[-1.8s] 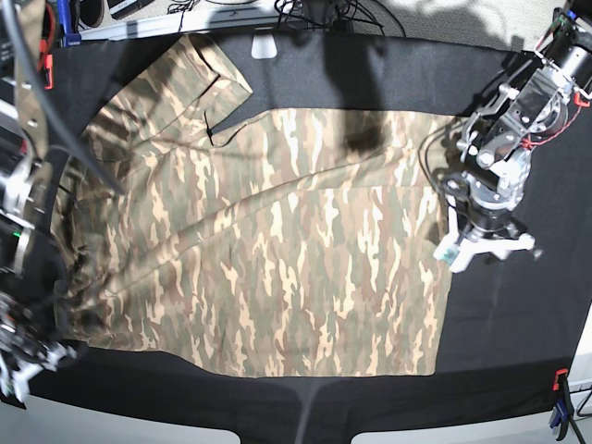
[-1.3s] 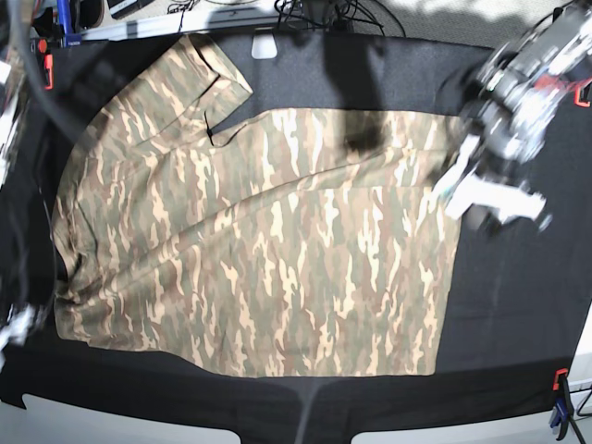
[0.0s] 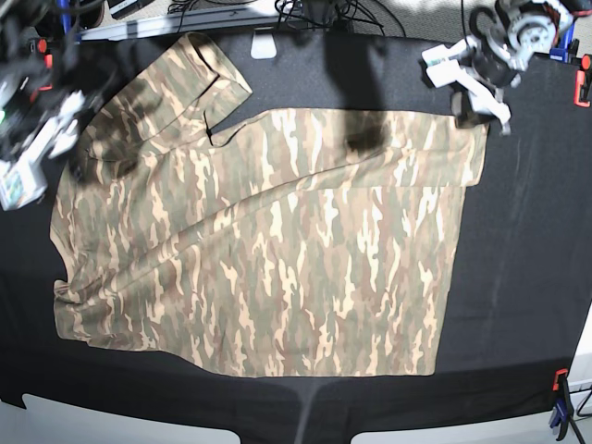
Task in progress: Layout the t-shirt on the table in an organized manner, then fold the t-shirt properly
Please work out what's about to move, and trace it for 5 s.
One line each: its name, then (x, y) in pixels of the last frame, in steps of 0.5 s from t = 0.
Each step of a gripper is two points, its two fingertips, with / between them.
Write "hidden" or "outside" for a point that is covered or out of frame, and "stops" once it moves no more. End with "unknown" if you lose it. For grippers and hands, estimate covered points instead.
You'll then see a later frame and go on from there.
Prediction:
robot's left gripper: (464, 130)/(460, 117) (466, 109)/(463, 96) (436, 144)/(431, 130) (453, 141)/(449, 128) (445, 132)/(445, 131) (450, 139)/(450, 139) (491, 153)/(488, 139) (490, 150)/(488, 136) (521, 149)/(521, 137) (491, 131)/(492, 121) (476, 133)/(476, 121)
robot's right gripper: (79, 186)/(52, 198) (117, 132)/(90, 143) (117, 135)/(90, 147) (152, 103)/(126, 117) (194, 34)/(176, 56) (152, 31)/(136, 54) stops

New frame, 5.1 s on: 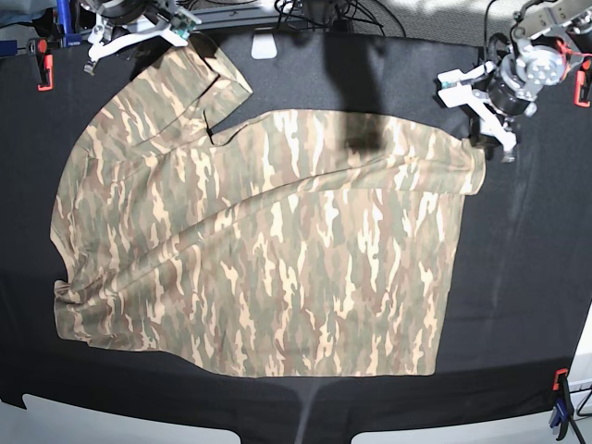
camouflage t-shirt: (256, 231) (256, 231) (256, 231) (256, 231) (256, 231) (256, 231) (256, 231) (253, 229) (252, 221) (258, 205) (256, 208)
robot's left gripper: (476, 143)/(476, 132) (471, 141)/(471, 135) (472, 149)/(472, 148) (477, 150)/(477, 149) (477, 150)/(477, 149) (478, 150)/(477, 149) (478, 150)/(478, 149) (508, 163)/(508, 162) (482, 108)/(482, 107) (489, 69)/(489, 68) (467, 111)/(467, 110)
robot's right gripper: (155, 31)/(139, 54) (165, 25)/(148, 47) (178, 26)/(156, 55) (178, 27)/(163, 55) (192, 32)/(182, 61) (182, 32)/(179, 44) (199, 38)/(198, 38) (151, 39)/(151, 39) outside outside (88, 60)/(88, 61)

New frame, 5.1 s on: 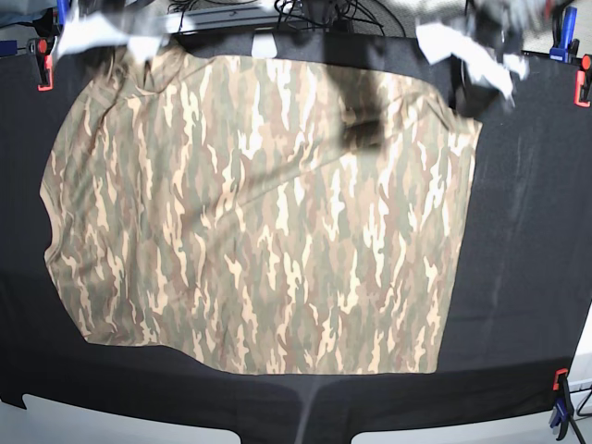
camouflage t-shirt: (255, 209) (249, 222) (245, 248) (248, 259) stops
robot's left gripper: (468, 127)/(468, 126) (423, 218)/(422, 218) (457, 252)/(456, 251) (460, 255)/(459, 255) (448, 248)/(447, 248) (448, 249)/(447, 248) (450, 247)/(449, 247) (474, 256)/(461, 240) (463, 213)/(454, 192) (442, 179)/(437, 157) (448, 189)/(442, 169)
robot's right gripper: (85, 87)/(84, 87) (64, 194)/(64, 195) (40, 242)/(40, 242) (55, 273)/(54, 273) (60, 299)/(60, 299) (114, 319)/(113, 319) (98, 311)/(87, 316) (103, 326)/(77, 336) (112, 317)/(87, 335) (134, 229)/(109, 252) (138, 176)/(113, 200)

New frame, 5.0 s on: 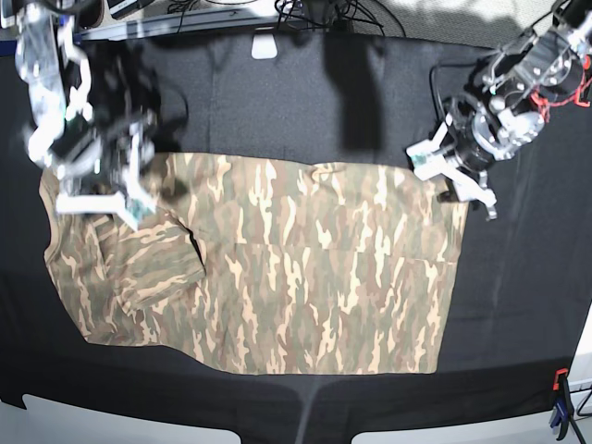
camouflage t-shirt: (250, 261) (250, 261) (250, 261) (250, 261) (250, 256) (259, 231) (270, 193) (275, 181) stops
robot's left gripper: (448, 189)/(442, 169) (445, 178)/(444, 177) (447, 177)/(447, 176) (445, 176)/(445, 176) (458, 173)/(458, 172) (486, 141)/(485, 141) (491, 83)/(491, 82) (496, 69)/(495, 68) (513, 72)/(505, 56) (555, 122)/(545, 109) (527, 142)/(514, 132)
robot's right gripper: (138, 176)/(113, 200) (143, 117)/(121, 142) (111, 124)/(93, 150) (119, 140)/(107, 163) (110, 134)/(109, 134) (105, 112)/(105, 112) (96, 80)/(96, 81) (79, 71)/(77, 76) (101, 44)/(93, 62) (170, 76)/(155, 92) (104, 117)/(88, 128)

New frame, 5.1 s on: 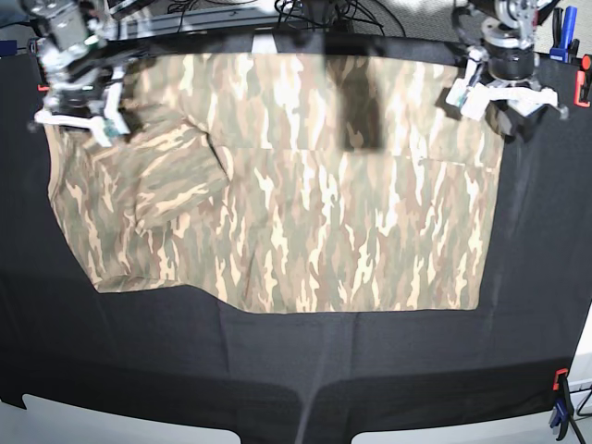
robot's left gripper: (523, 140)/(509, 130) (509, 130)/(495, 120) (504, 242)/(489, 231) (492, 343)/(477, 339) (500, 309)/(489, 312) (477, 296)/(465, 298) (481, 288)/(469, 291) (479, 283)/(467, 286) (456, 284)/(444, 287) (458, 286)/(456, 286) (461, 293)/(460, 293)
robot's right gripper: (89, 117)/(73, 128) (87, 142)/(70, 152) (94, 157)/(75, 165) (97, 155)/(76, 156) (100, 154)/(80, 155) (100, 167)/(79, 168) (109, 174)/(86, 175) (112, 177)/(88, 177) (115, 171)/(92, 173) (111, 170)/(88, 171) (105, 200)/(81, 201)

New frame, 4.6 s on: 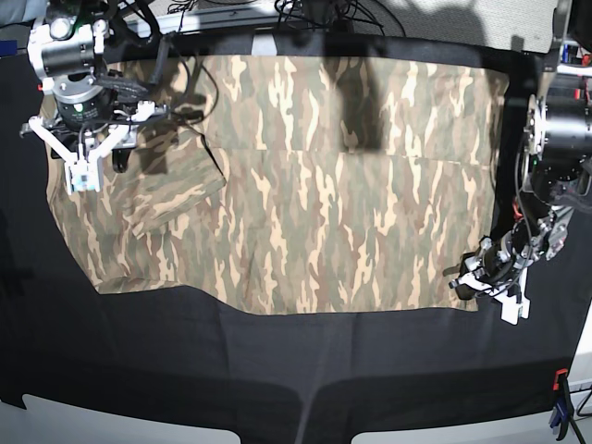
robot's right gripper: (111, 170)/(88, 171) (105, 206)/(82, 207) (93, 257)/(75, 255) (108, 307)/(92, 304) (83, 293)/(67, 292) (86, 262)/(70, 261) (95, 251)/(94, 251) (95, 274)/(95, 274) (74, 279)/(52, 280) (75, 254)/(57, 247) (107, 247)/(93, 245)

